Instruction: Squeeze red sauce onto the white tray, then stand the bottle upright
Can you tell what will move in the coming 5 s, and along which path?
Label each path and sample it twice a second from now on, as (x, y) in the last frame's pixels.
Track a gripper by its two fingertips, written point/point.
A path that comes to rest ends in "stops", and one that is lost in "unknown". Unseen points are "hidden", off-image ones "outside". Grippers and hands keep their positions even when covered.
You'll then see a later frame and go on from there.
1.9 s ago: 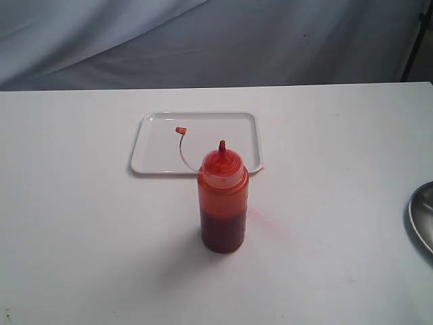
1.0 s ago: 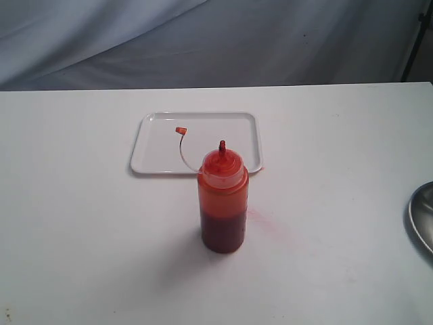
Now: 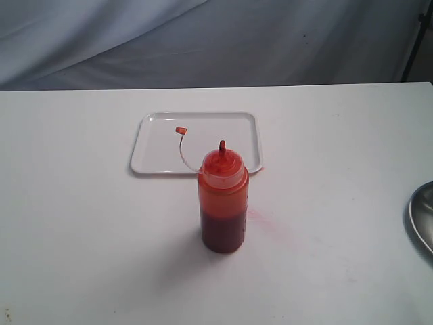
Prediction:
robot's left gripper: outside outside outside outside outside outside (108, 32)/(108, 32) (114, 79)/(114, 80) (107, 97)/(139, 133) (109, 98)/(142, 130) (115, 114)/(142, 155)

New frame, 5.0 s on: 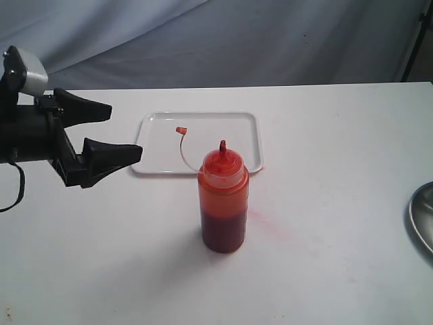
robot's left gripper: (115, 114)/(142, 155) (149, 147)/(162, 184) (153, 195)/(180, 234) (165, 179)/(187, 225) (175, 195)/(193, 241) (189, 199)/(206, 246) (193, 207)/(209, 258) (196, 189)/(213, 240) (195, 191)/(208, 242) (201, 191)/(214, 239) (207, 191)/(221, 237)

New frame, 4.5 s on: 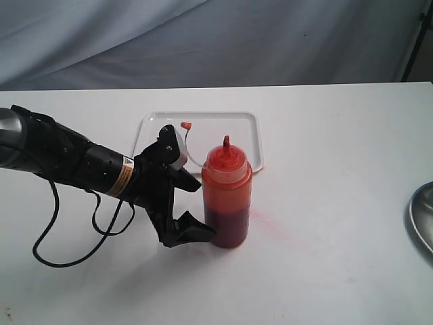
red sauce squeeze bottle: (227, 196) (229, 197) (232, 197) (233, 197) (232, 196) (233, 194) (235, 192) (237, 189) (239, 184) (241, 180) (242, 177)
robot's left gripper: (201, 191)/(214, 239) (207, 191)/(221, 237) (217, 200)/(233, 248) (214, 197)/(231, 245) (212, 201)/(233, 243) (210, 204)/(227, 252) (205, 198)/(220, 248) (217, 198)/(231, 246) (227, 178)/(246, 223) (236, 188)/(258, 227) (238, 185)/(261, 222)

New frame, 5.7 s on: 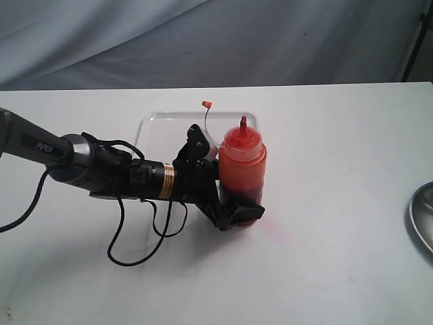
red sauce squeeze bottle: (242, 175) (242, 171) (244, 172) (248, 143) (235, 100) (211, 64) (189, 65) (178, 68) (176, 51) (175, 48) (176, 58)
robot's left gripper: (242, 179)/(265, 216) (247, 186)/(262, 213) (249, 185)/(262, 214) (255, 157)/(267, 191) (229, 113)/(243, 150) (192, 66)/(208, 106) (156, 49)/(166, 93) (149, 26)/(146, 70) outside/(136, 36) (157, 1)/(136, 36) (162, 10)/(139, 44)
robot's right gripper: outside outside outside outside outside (353, 178)/(353, 178) (276, 61)/(276, 61) (302, 0)/(302, 0) (242, 20)/(250, 19) (192, 50)/(214, 25) (171, 73)/(192, 39)

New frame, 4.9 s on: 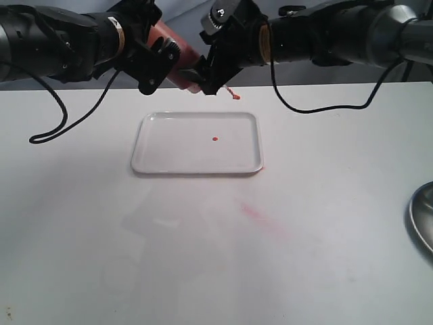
red sauce squeeze bottle: (176, 57) (179, 62) (176, 63) (173, 64) (176, 71) (179, 73) (186, 64) (190, 62) stops
robot's left gripper: (160, 9)/(137, 43) (166, 13)/(142, 46) (167, 16)/(142, 48) (162, 17)/(137, 48) (165, 18)/(140, 48) (166, 26)/(141, 55) (169, 21)/(146, 53) (173, 15)/(152, 50) (175, 16)/(154, 51) (174, 15)/(152, 50) (173, 13)/(151, 47)
robot's right gripper: (176, 71)/(197, 38) (162, 77)/(184, 44) (162, 85)/(187, 55) (158, 88)/(191, 47) (152, 92)/(184, 52) (153, 98)/(185, 59) (159, 98)/(190, 64) (167, 89)/(196, 56) (173, 79)/(195, 54) (171, 81)/(193, 56) (170, 77)/(193, 53)

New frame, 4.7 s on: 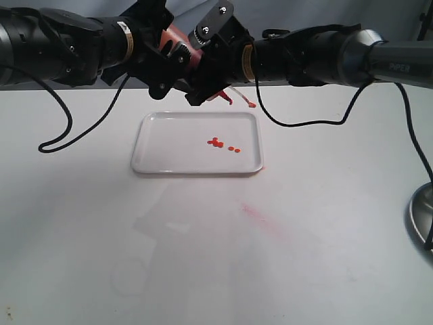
robot's right gripper: (171, 81)/(194, 56) (169, 76)/(192, 52) (169, 76)/(192, 52) (169, 76)/(192, 52) (169, 76)/(192, 52) (170, 75)/(207, 45) (166, 80)/(200, 49) (169, 78)/(196, 52) (165, 79)/(191, 54) (161, 81)/(183, 57) (161, 81)/(183, 57)

